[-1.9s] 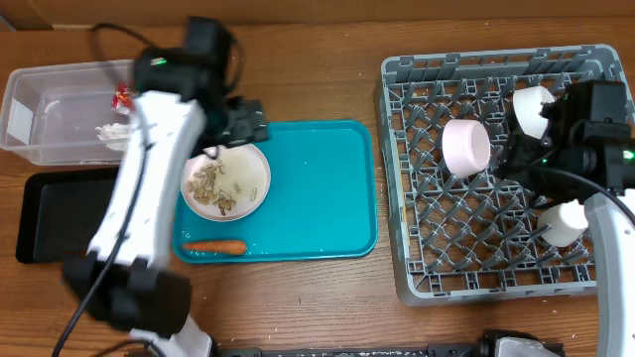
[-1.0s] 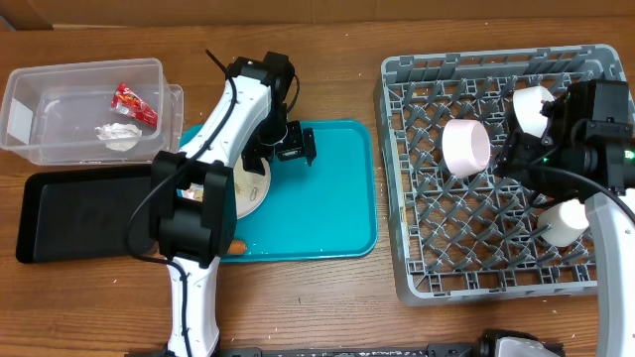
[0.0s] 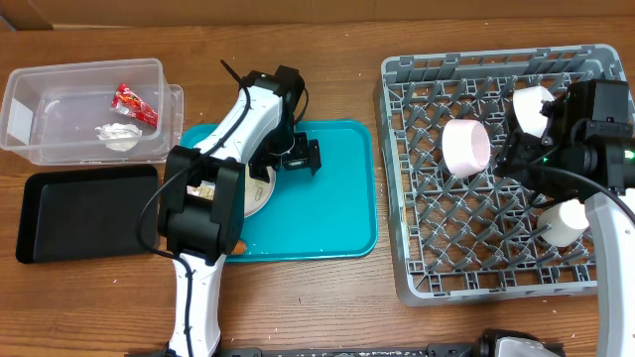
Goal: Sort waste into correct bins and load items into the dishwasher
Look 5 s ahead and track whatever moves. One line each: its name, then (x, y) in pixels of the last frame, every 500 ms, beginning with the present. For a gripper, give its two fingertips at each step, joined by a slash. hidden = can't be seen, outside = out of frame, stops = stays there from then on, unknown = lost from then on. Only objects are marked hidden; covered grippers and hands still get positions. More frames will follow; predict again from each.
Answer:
pale pink plate: (231, 180) (231, 180) (231, 180) (231, 180) (231, 180) (231, 180) (232, 180) (230, 180) (220, 179) (210, 178) (199, 178)
rice and peanut scraps: (227, 183) (227, 183) (227, 183) (227, 183) (227, 183) (228, 183) (228, 183) (226, 183) (216, 183) (206, 183) (196, 183)
robot's left gripper: (270, 181)/(313, 173) (258, 188)/(301, 183) (259, 185)/(302, 180) (260, 186)/(301, 181) (264, 186)/(300, 181) (273, 180)/(304, 176) (271, 179)/(301, 176) (274, 180)/(279, 180) (261, 189)/(261, 189) (256, 182)/(256, 182) (248, 178)/(248, 178)

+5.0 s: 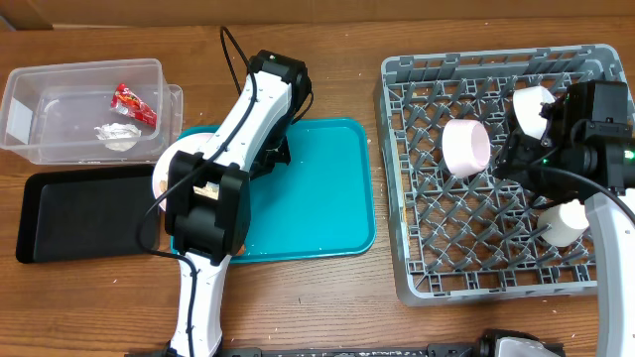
pale pink plate: (199, 178) (184, 171) (148, 241) (146, 240) (142, 234) (136, 217) (124, 199) (119, 189) (122, 182) (124, 175) (126, 169)
rice and peanut scraps: (196, 183) (180, 177) (145, 246) (143, 246) (139, 240) (133, 225) (120, 212) (116, 216) (119, 219) stops
robot's left gripper: (248, 178)/(248, 178) (234, 173)/(234, 173) (200, 239)/(200, 239) (195, 225)/(195, 224) (186, 218)/(187, 218) (185, 195)/(185, 195) (169, 175)/(169, 175) (152, 170)/(152, 170) (136, 172)/(136, 172) (131, 164)/(131, 164) (133, 158)/(133, 158)

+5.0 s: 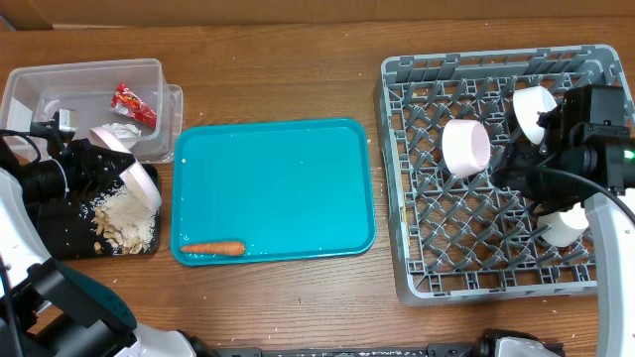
pale pink plate: (126, 169) (126, 170) (124, 175) (162, 169) (275, 170) (273, 178) (272, 179) (270, 179) (270, 179) (270, 181) (281, 186)
robot's left gripper: (133, 158)/(133, 158) (130, 160)/(130, 160) (115, 161)/(115, 161) (168, 158)/(168, 158) (302, 168)/(302, 168) (303, 178)/(310, 179) (241, 161)/(272, 160) (124, 197)/(158, 175) (118, 212)/(156, 185) stops
robot's right gripper: (494, 174)/(530, 188) (494, 174)/(530, 188) (494, 174)/(530, 188) (494, 174)/(530, 188) (494, 174)/(530, 188) (492, 174)/(531, 188) (479, 153)/(516, 166) (359, 161)/(393, 153) (308, 193)/(334, 187) (310, 184)/(323, 183) (318, 184)/(318, 184)

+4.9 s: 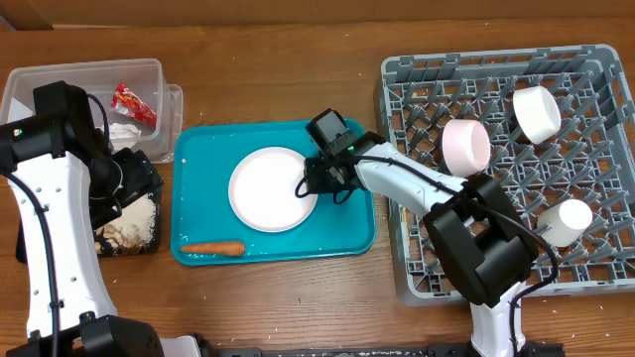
pale pink plate: (273, 189) (325, 155) (443, 64) (576, 48) (557, 104) (535, 114) (529, 116) (529, 115) (529, 115) (499, 119) (490, 123)
robot's right gripper: (316, 183)/(316, 183) (362, 146)/(363, 146) (508, 79)/(508, 79) (629, 95)/(629, 95) (582, 143)/(582, 143) (518, 145)/(546, 152) (483, 112)/(539, 131) (487, 138)/(487, 138) (607, 123)/(607, 123) (519, 128)/(520, 128) (523, 119)/(538, 125)

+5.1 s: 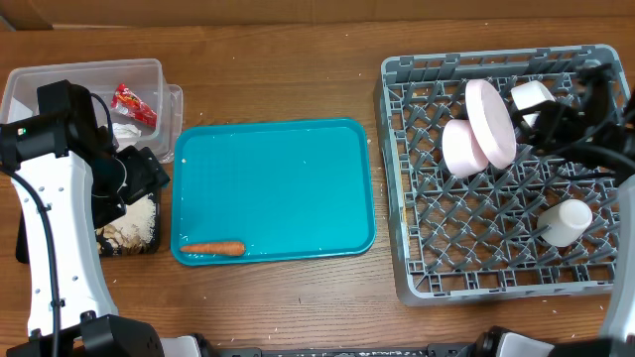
orange carrot: (213, 248) (213, 248) (213, 248) (213, 248) (214, 244) (217, 238) (155, 214) (114, 210) (109, 225) stops
robot's left gripper: (127, 212)/(165, 184) (177, 241)/(220, 210) (200, 247)/(235, 215) (202, 254)/(233, 224) (201, 249)/(225, 227) (211, 234)/(214, 232) (169, 190)/(171, 188) (86, 206)/(87, 204) (94, 227)/(105, 211) (106, 237)/(112, 230) (108, 274)/(108, 274)
robot's right gripper: (508, 120)/(528, 126) (422, 153)/(455, 149) (425, 160)/(459, 156) (425, 160)/(459, 156) (425, 163)/(460, 159) stops

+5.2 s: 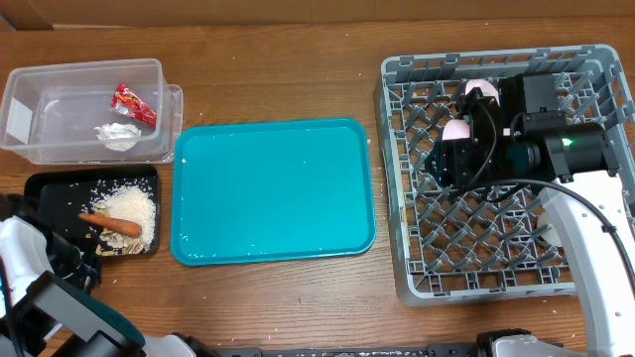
rice and peanut scraps: (123, 220) (123, 220) (124, 214) (126, 203) (128, 190) (128, 190) hidden hidden hidden (126, 190) (126, 190)
orange carrot: (111, 224) (111, 224) (112, 218) (114, 207) (116, 194) (116, 194) hidden hidden hidden (115, 188) (115, 188)
black rectangular bin: (88, 213) (88, 213) (90, 207) (93, 195) (94, 183) stops
clear plastic bin: (90, 112) (90, 112) (90, 112) (90, 105) (90, 96) stops
robot's left gripper: (99, 284)/(99, 284) (98, 284)/(98, 284) (91, 261)/(91, 258) (94, 246)/(94, 241) (98, 243)/(99, 229) (119, 218)/(127, 199) (171, 224)/(220, 206) (157, 248)/(211, 232) (137, 232)/(196, 216) stops
robot's right gripper: (428, 167)/(463, 163) (428, 167)/(463, 163) (428, 167)/(463, 164) (428, 168)/(463, 164) (428, 167)/(463, 164) (418, 133)/(466, 130) (435, 162)/(481, 169) (464, 185)/(514, 195) (487, 196)/(544, 206) stops

